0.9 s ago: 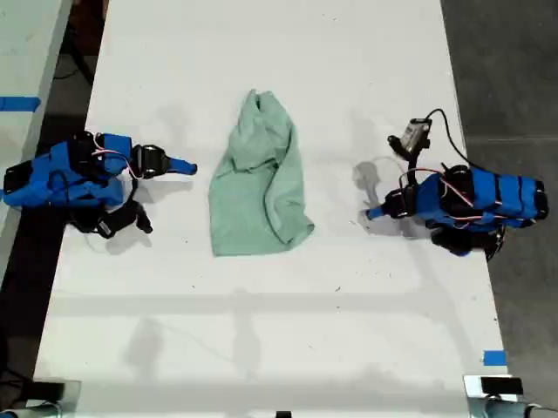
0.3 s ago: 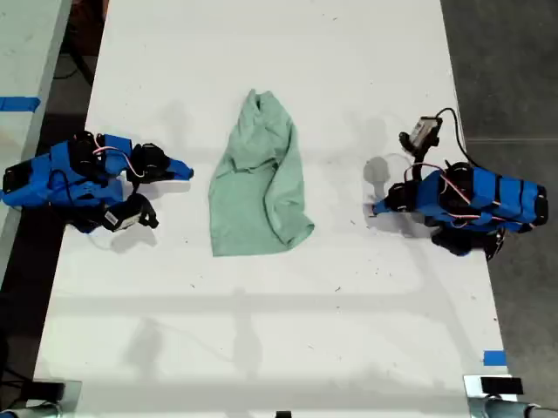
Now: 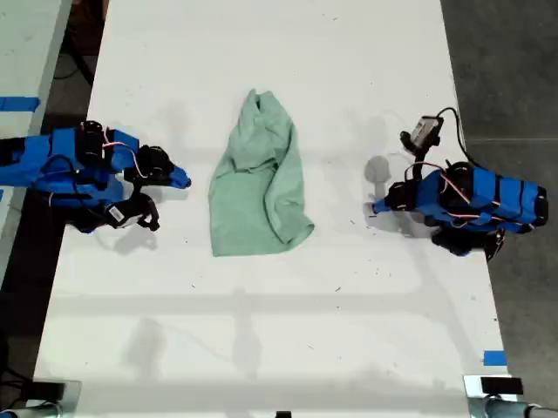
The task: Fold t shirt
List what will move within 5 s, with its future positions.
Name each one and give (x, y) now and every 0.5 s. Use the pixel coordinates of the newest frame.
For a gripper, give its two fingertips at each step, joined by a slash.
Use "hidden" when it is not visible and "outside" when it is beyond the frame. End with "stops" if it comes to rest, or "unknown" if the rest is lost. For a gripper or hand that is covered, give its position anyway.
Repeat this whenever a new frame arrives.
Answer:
green cloth: (259, 183) (259, 183) (257, 183) (245, 184) (247, 182) (252, 177) stops
robot's left gripper: (189, 183)/(189, 183) (217, 211)/(228, 211) (216, 213)/(217, 213) (197, 203)/(197, 203) (231, 191)/(232, 191) (266, 206)/(276, 208) (261, 190)/(274, 191) (204, 171)/(205, 171) (193, 184)/(193, 184) stops

